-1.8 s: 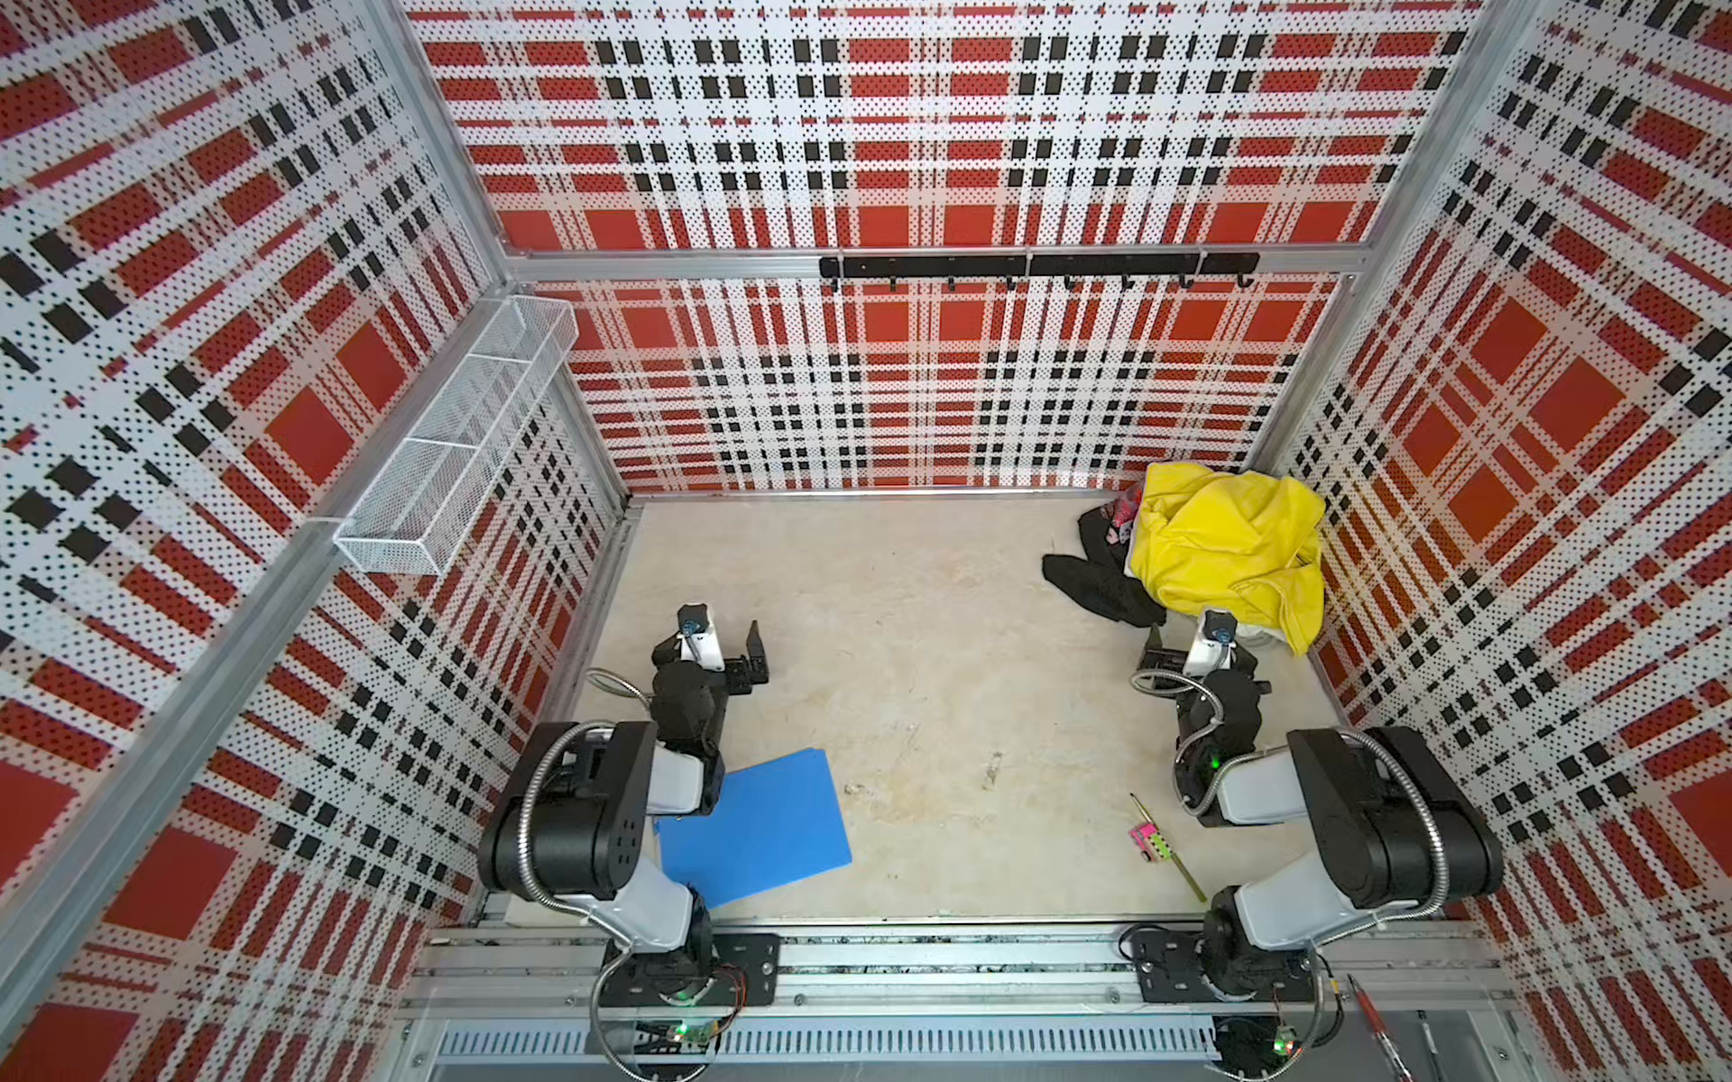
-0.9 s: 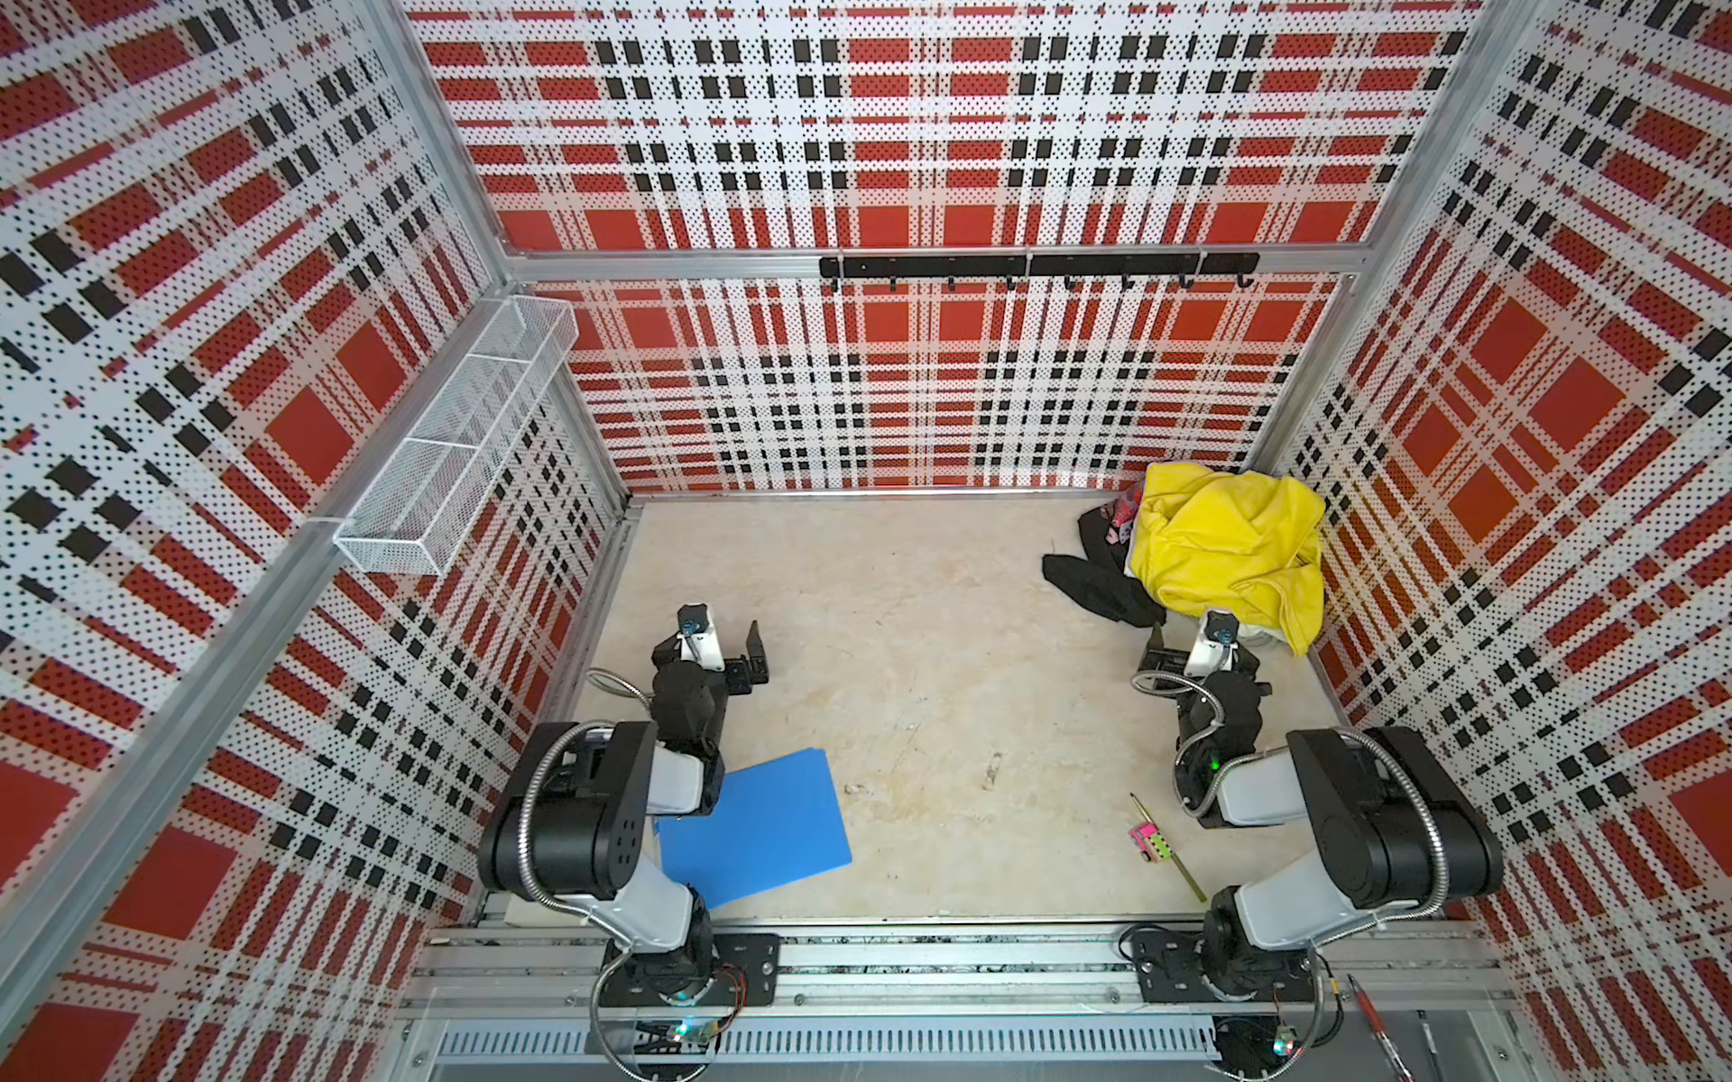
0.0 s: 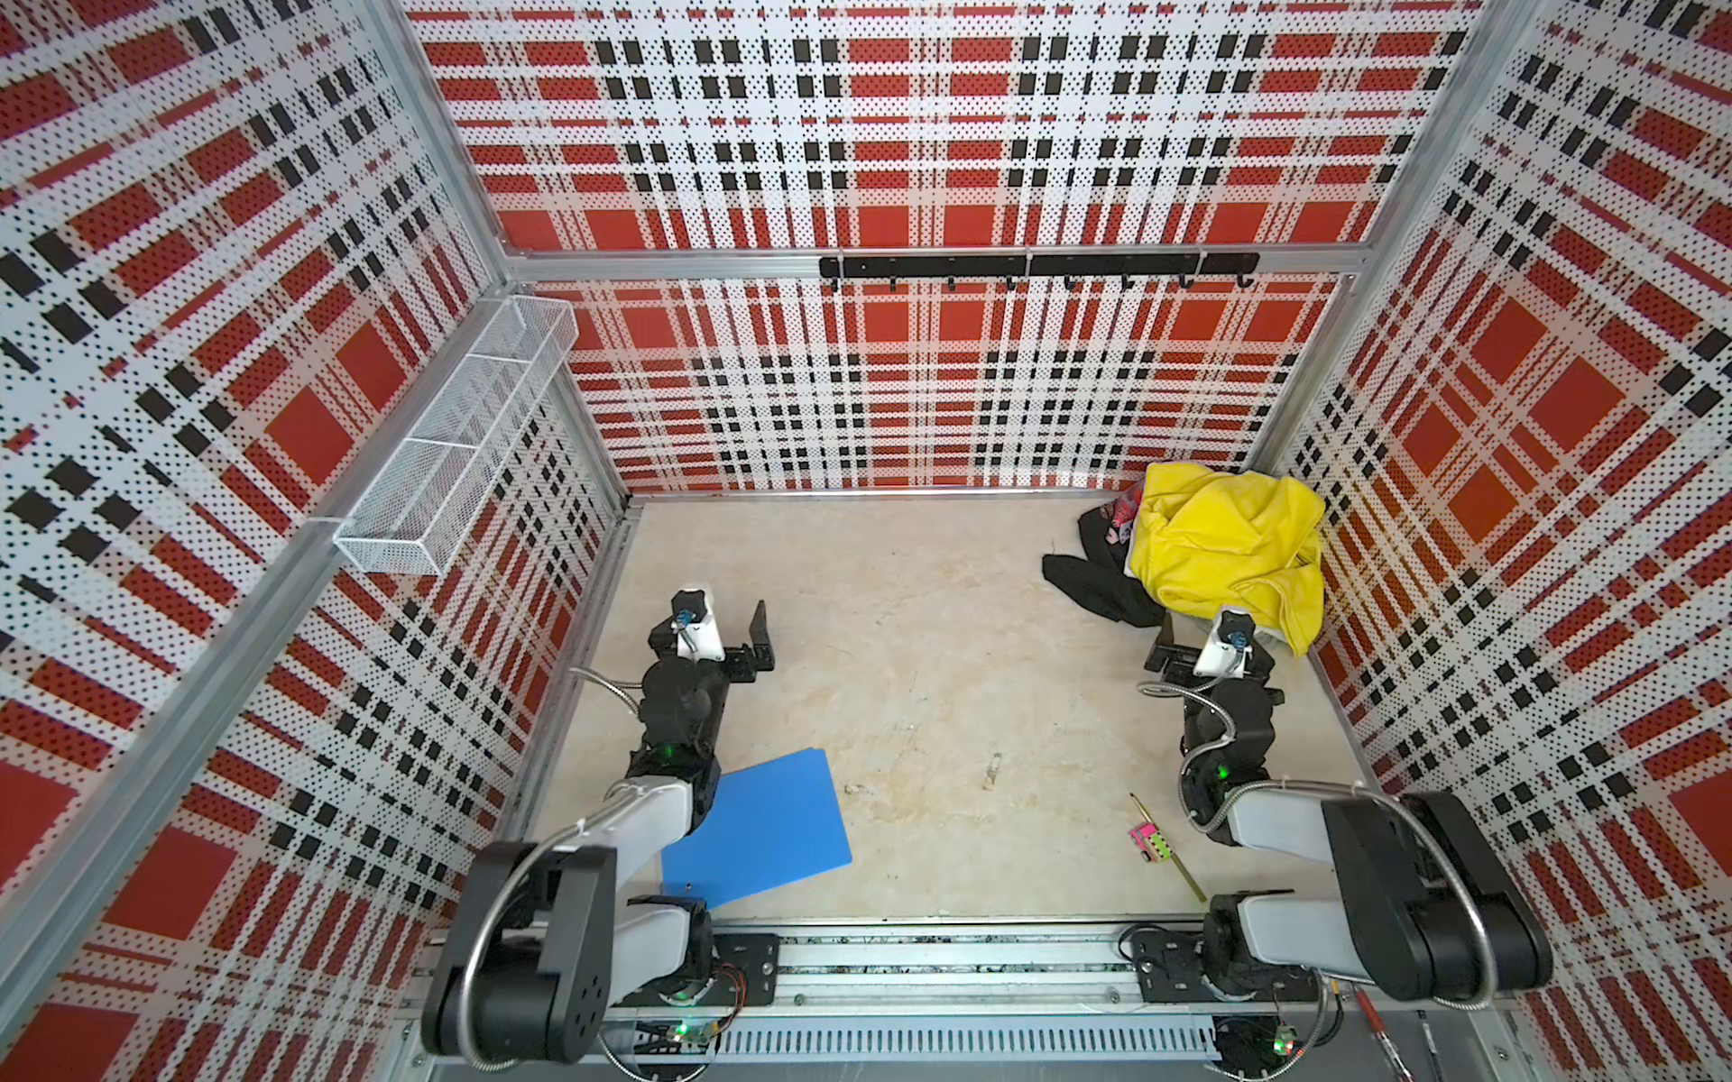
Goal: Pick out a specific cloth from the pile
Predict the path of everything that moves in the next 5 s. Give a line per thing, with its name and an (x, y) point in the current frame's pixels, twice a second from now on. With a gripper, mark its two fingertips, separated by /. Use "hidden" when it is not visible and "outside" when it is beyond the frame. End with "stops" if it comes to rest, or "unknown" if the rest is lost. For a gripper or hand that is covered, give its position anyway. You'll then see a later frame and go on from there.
black cloth with print: (1107, 565) (1107, 565) (1107, 565) (1107, 565) (1107, 565) (1083, 575) (1059, 586) stops
yellow cloth: (1229, 546) (1229, 546) (1229, 546) (1226, 549) (1221, 555) (1196, 559) (1171, 564) stops
white cloth: (1253, 625) hidden (1245, 625) (1245, 625) (1245, 625) (1222, 629) (1200, 634) hidden hidden hidden hidden
robot's left gripper: (695, 604)/(763, 605) (758, 526)/(829, 536) (835, 532)/(890, 568) (832, 552)/(886, 590) (831, 550)/(885, 588) (833, 550)/(886, 587) (832, 549)/(885, 585) (833, 550)/(886, 584) (834, 552)/(886, 584) (854, 562)/(899, 603) (859, 564)/(903, 607)
robot's right gripper: (1168, 616)/(1241, 630) (1171, 543)/(1244, 563) (1154, 538)/(1219, 555) (1167, 537)/(1227, 556) (1198, 487)/(1260, 507) (1199, 507)/(1253, 530) (1146, 517)/(1200, 534) (1135, 537)/(1191, 552) (1061, 599)/(1100, 599) (1055, 627)/(1085, 626) (1054, 625)/(1082, 624)

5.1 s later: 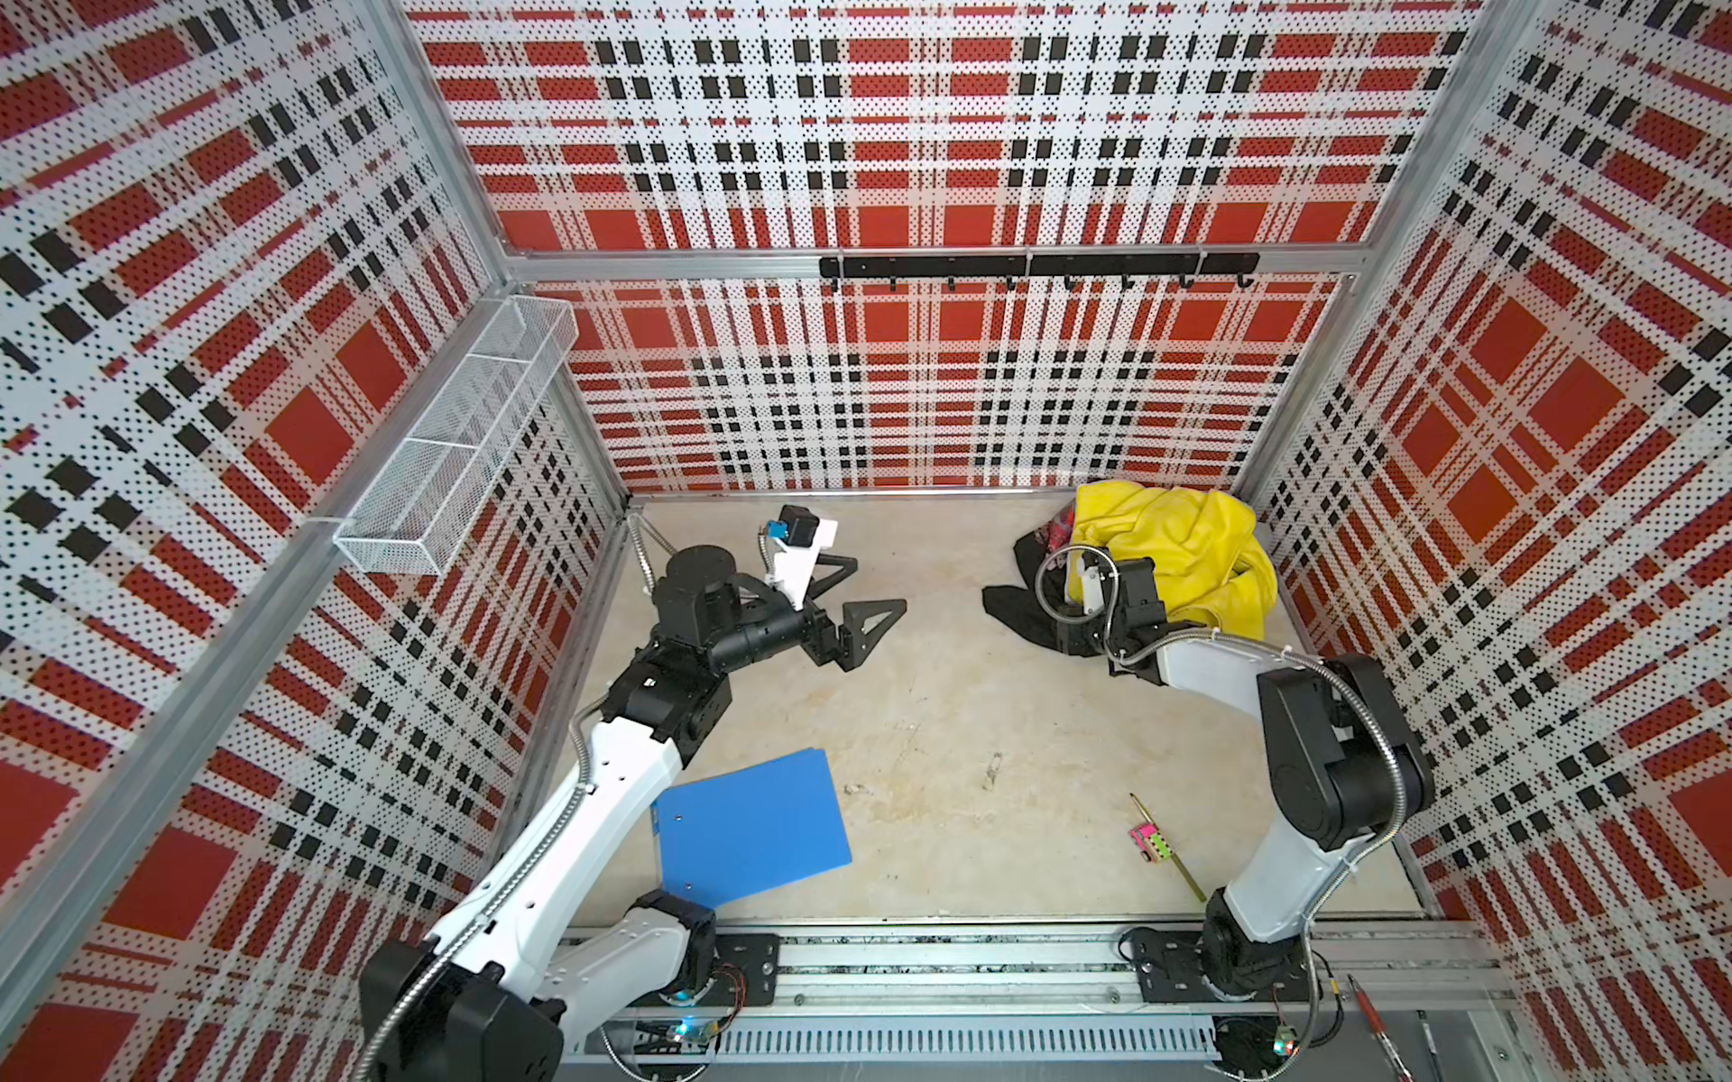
black cloth with print: (1053, 592) (1053, 592) (1053, 590) (1062, 576) (1067, 567) (1071, 555) (1082, 529) (1085, 522) (1104, 503) (1134, 460) (1123, 433)
yellow cloth: (1174, 560) (1174, 560) (1174, 560) (1174, 560) (1175, 565) (1180, 581) (1180, 592) (1180, 595) (1180, 598) (1177, 609) (1177, 614)
white cloth: hidden hidden hidden hidden hidden (1150, 655) (1145, 647) (1142, 646) (1131, 644) (1107, 630) (1091, 630)
robot's right gripper: (1054, 623)/(1082, 622) (1064, 626)/(1073, 626) (1073, 605)/(1073, 605) (1075, 580)/(1075, 580) (1082, 533)/(1082, 533) (1102, 486)/(1102, 486) (1118, 422)/(1119, 422) (1108, 399)/(1108, 399) (1155, 363)/(1155, 363) (1189, 301)/(1189, 301) (1164, 250)/(1165, 250)

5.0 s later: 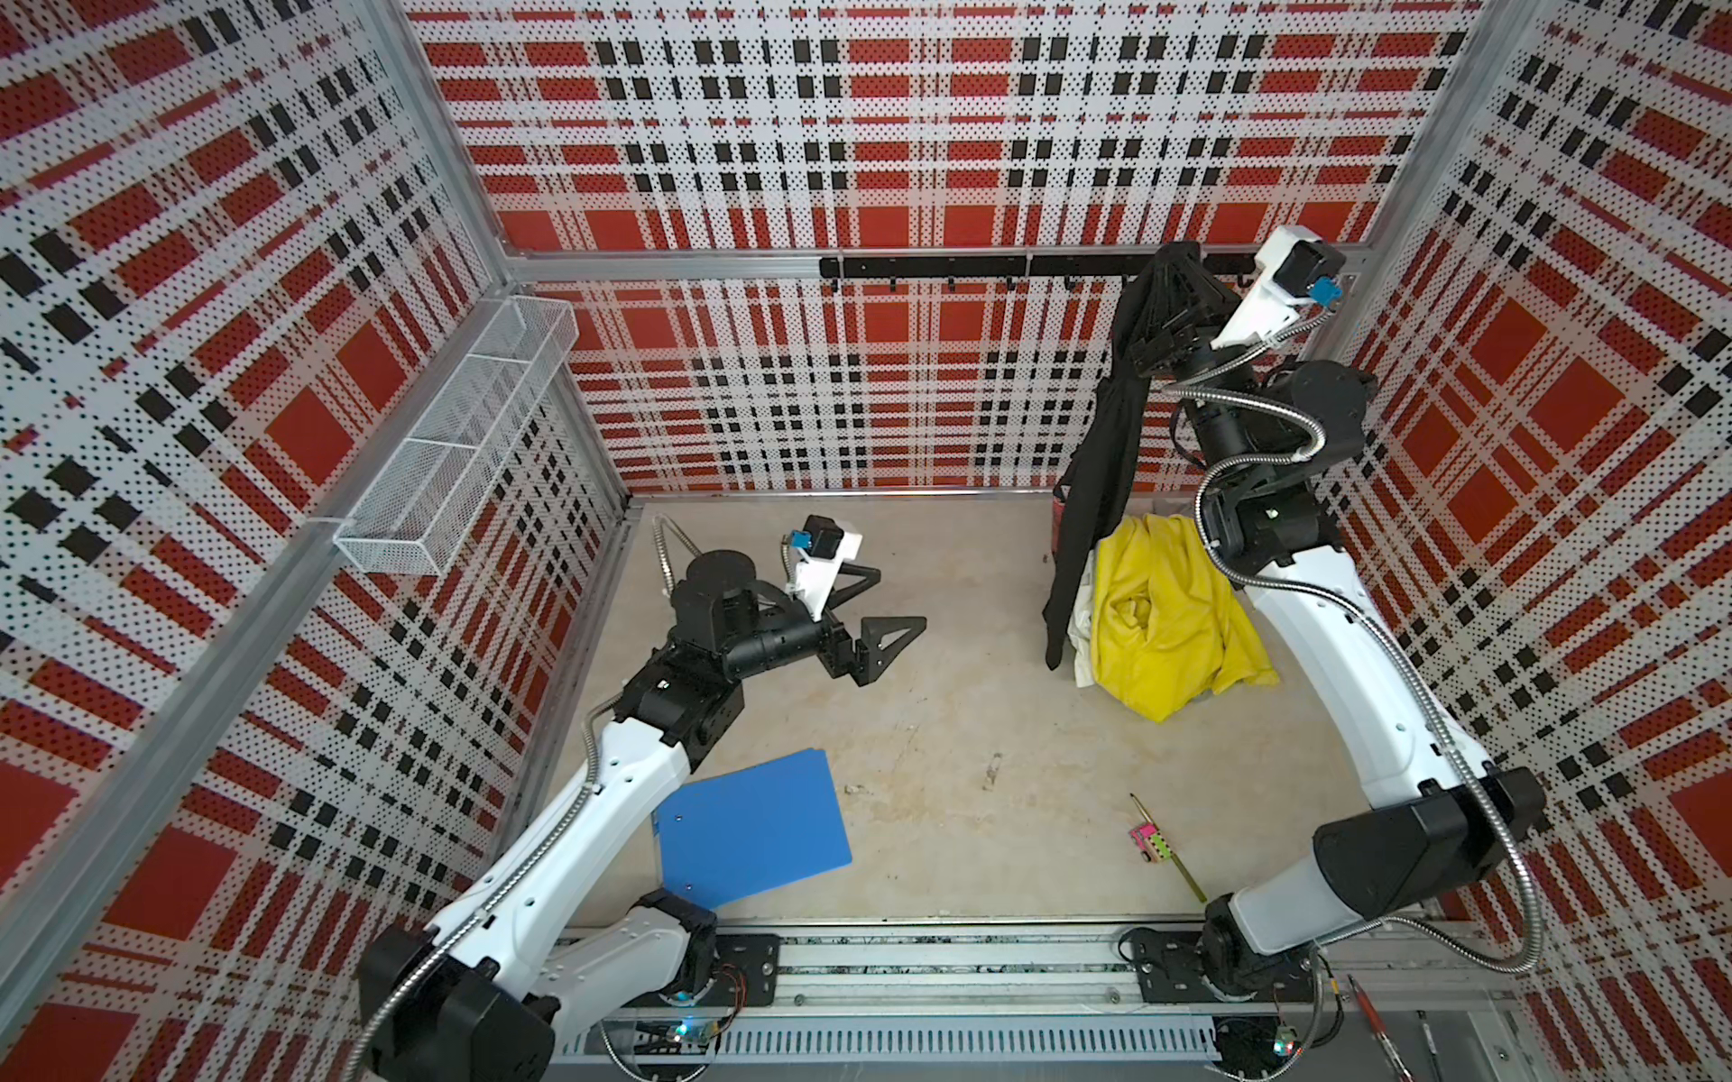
black cloth with print: (1123, 433) (1132, 411) (1096, 441) (1047, 484) (1055, 491) (1067, 494) (1063, 492) (1034, 526) (991, 529) (996, 514) (983, 481)
yellow cloth: (1177, 614) (1183, 629) (1170, 646) (1152, 657) (1150, 657) (1148, 657) (1148, 658) (1142, 660) (1102, 662) (1077, 666) (1066, 664)
white cloth: (1091, 630) (1089, 641) (1066, 670) (1045, 690) (1045, 690) (1045, 690) (1043, 687) (1027, 671) (992, 671) (959, 668) (944, 659)
grey cloth: hidden hidden (1161, 525) (1155, 527) (1153, 527) (1153, 527) (1153, 527) (1148, 528) (1122, 530) (1107, 532) (1094, 533)
robot's left gripper: (883, 576)/(924, 624) (883, 577)/(924, 624) (884, 577)/(926, 623) (904, 579)/(957, 619) (977, 541)/(1037, 575) (1035, 510)/(1091, 535) (1050, 537)/(1053, 538) (994, 520)/(997, 522) (951, 481)/(954, 482) (991, 429)/(994, 431) (1011, 382)/(1014, 385)
robot's right gripper: (1164, 250)/(1165, 250) (1159, 192)/(1159, 192) (1167, 162)/(1167, 162) (1076, 321)/(1076, 321) (1107, 332)/(1107, 332) (1098, 354)/(1098, 354) (1115, 361)/(1123, 360) (1116, 434)/(1156, 451) (1103, 570)/(1134, 577) (1024, 649)/(1050, 648) (1030, 652)/(1065, 659)

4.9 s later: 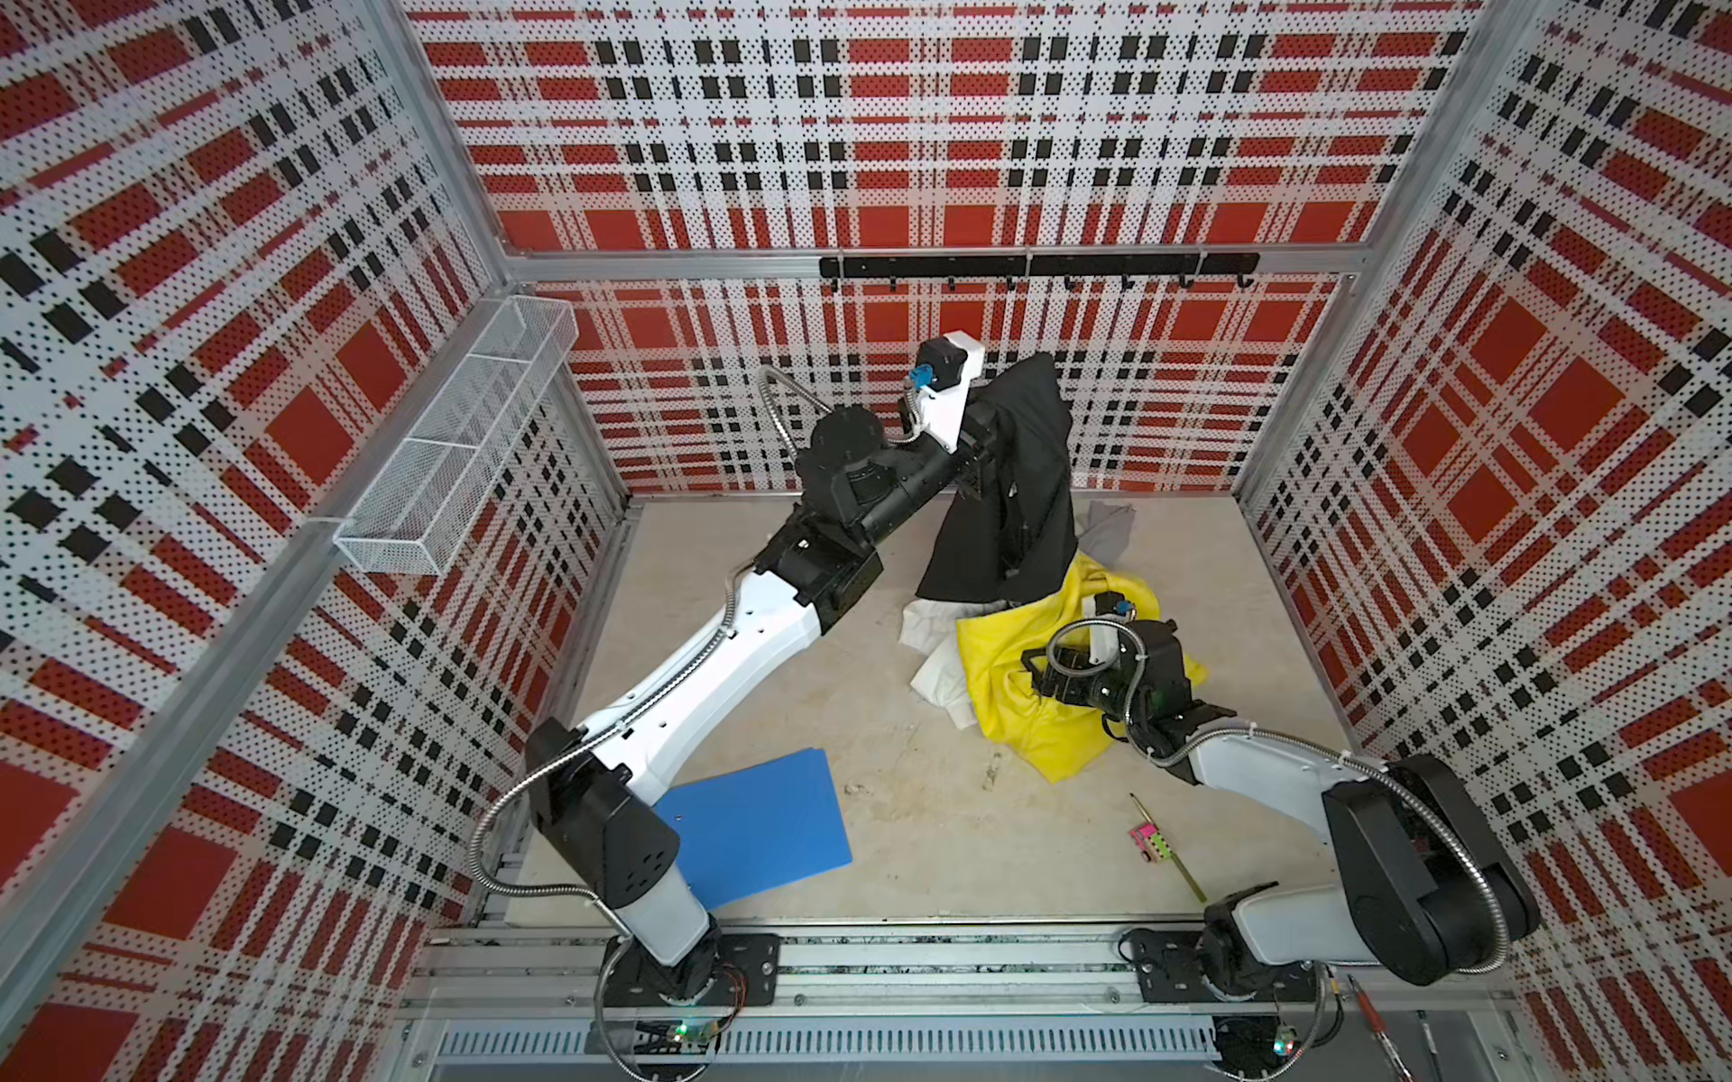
black cloth with print: (1004, 490) (896, 446) (811, 452) (787, 496) (782, 514) (787, 500) (763, 522) (757, 563) (777, 600) (772, 630) (774, 638)
yellow cloth: (1069, 665) (1055, 657) (1047, 652) (1057, 649) (1081, 643) (1096, 637) stops
white cloth: (944, 660) (943, 653) (942, 649) (942, 649) (956, 641) (973, 632) stops
grey cloth: (1099, 533) (1077, 535) (1064, 536) (1064, 536) (1070, 532) (1080, 526) stops
robot's left gripper: (1011, 384)/(1014, 386) (907, 328)/(910, 330) (764, 275)/(769, 277) (727, 344)/(730, 345) (729, 353)/(734, 354) (742, 359)/(745, 361) (701, 361)/(705, 361) (751, 438)/(754, 439) (726, 529)/(729, 528) (736, 588)/(739, 588) (747, 613)/(753, 611)
robot's right gripper: (1027, 654)/(1061, 660) (1030, 644)/(1076, 655) (1031, 631)/(1077, 635) (951, 634)/(992, 622) (950, 646)/(988, 649) (984, 620)/(1028, 622) (1003, 608)/(1049, 603) (1007, 629)/(1053, 624) (1007, 632)/(1052, 626) (1011, 646)/(1055, 628) (1011, 645)/(1055, 626)

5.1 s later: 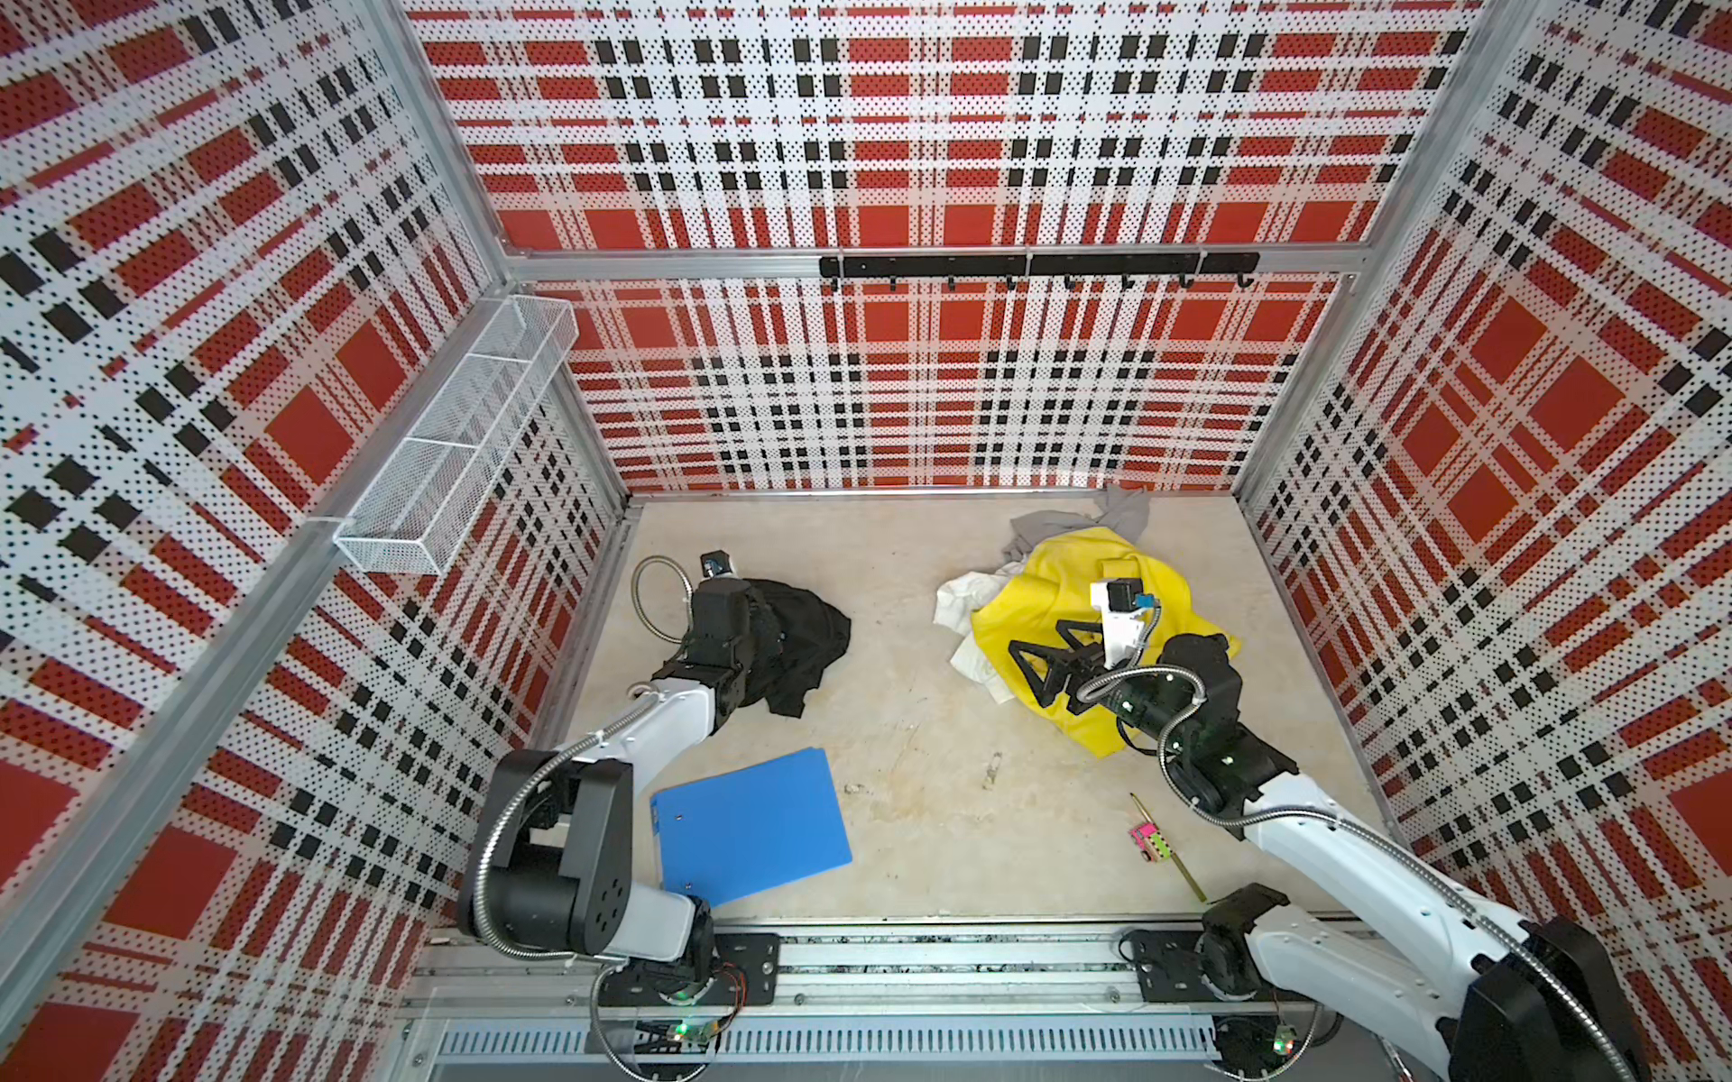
robot's left gripper: (746, 615)/(753, 613) (733, 633)/(775, 619) (738, 672)/(798, 655) (748, 652)/(789, 636) (747, 658)/(789, 643) (745, 646)/(792, 627) (727, 628)/(788, 613) (694, 647)/(758, 629) (684, 654)/(752, 645) (689, 640)/(756, 638) (692, 629)/(757, 629)
robot's right gripper: (1011, 645)/(1056, 625) (1012, 643)/(1058, 625) (1011, 644)/(1057, 626) (1015, 645)/(1061, 629) (1021, 648)/(1068, 634) (1024, 648)/(1073, 634) (1025, 657)/(1075, 638) (1072, 633)/(1136, 626) (1131, 643)/(1205, 653) (1181, 645)/(1254, 667) (1172, 651)/(1242, 671)

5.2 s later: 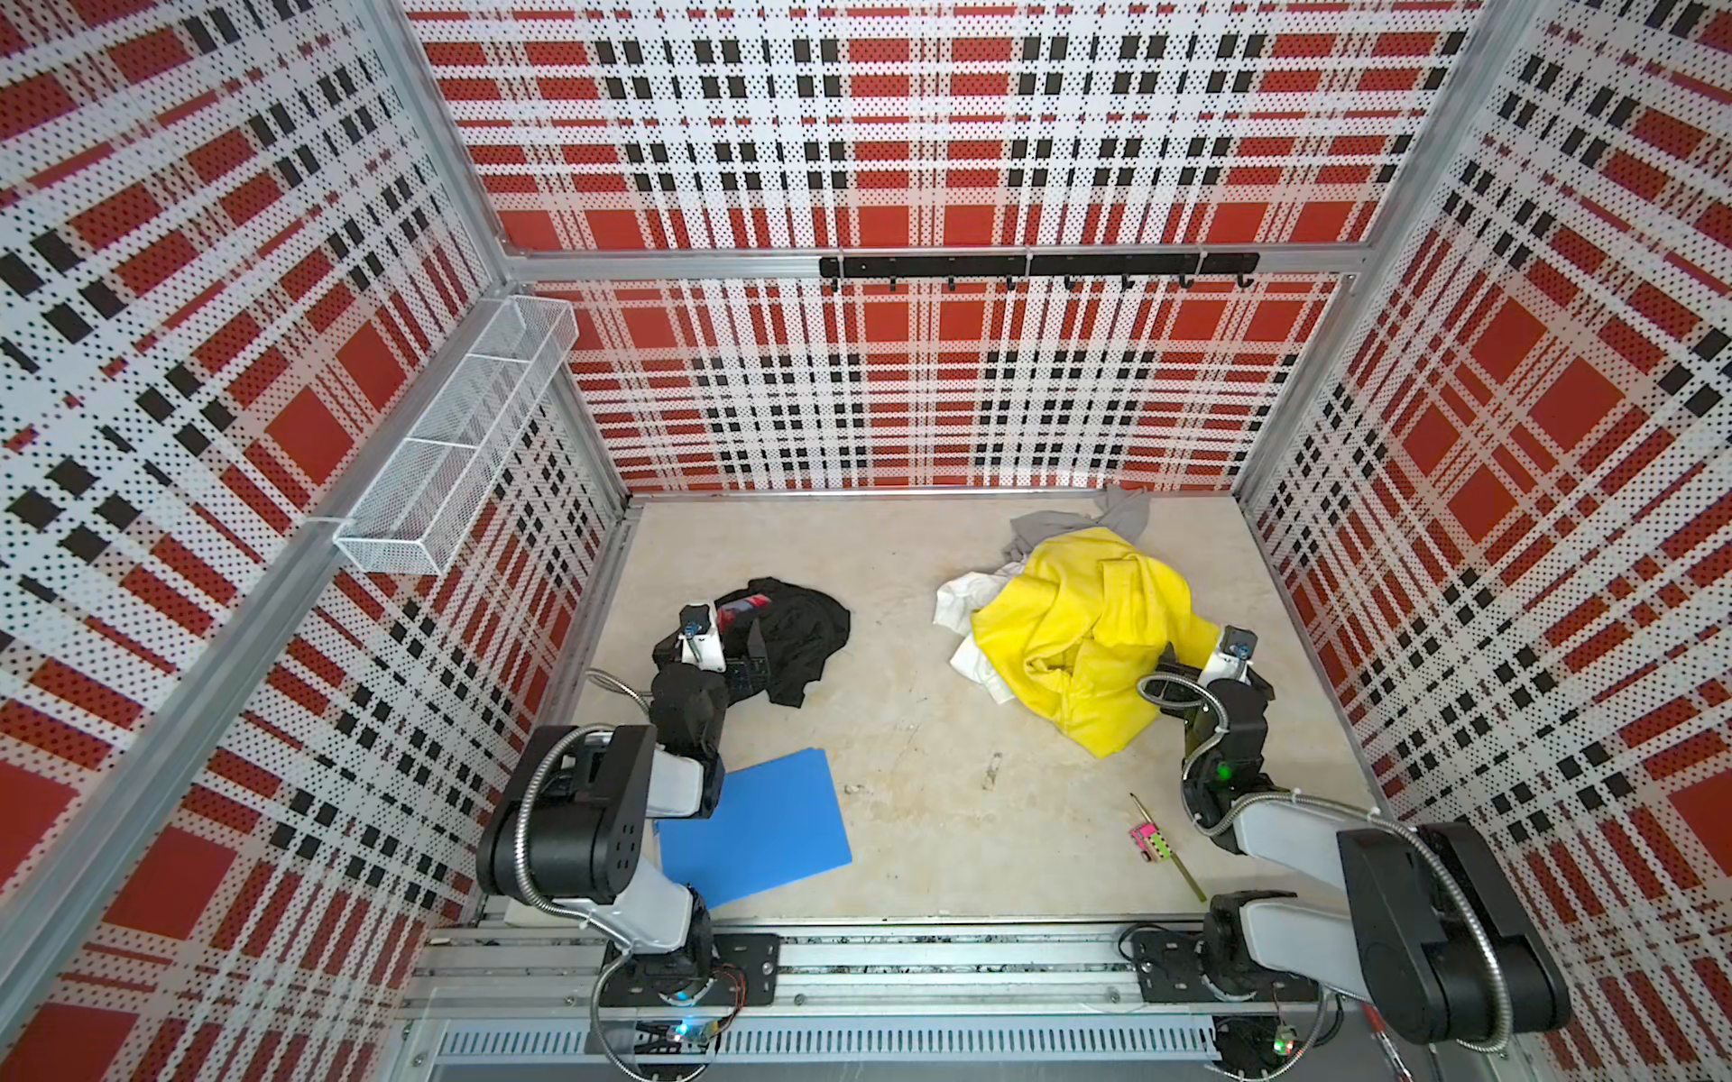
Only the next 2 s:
robot's right gripper: (1172, 646)/(1241, 665) (1171, 629)/(1241, 646) (1161, 631)/(1231, 644) (1148, 631)/(1218, 636) (1152, 624)/(1220, 630)

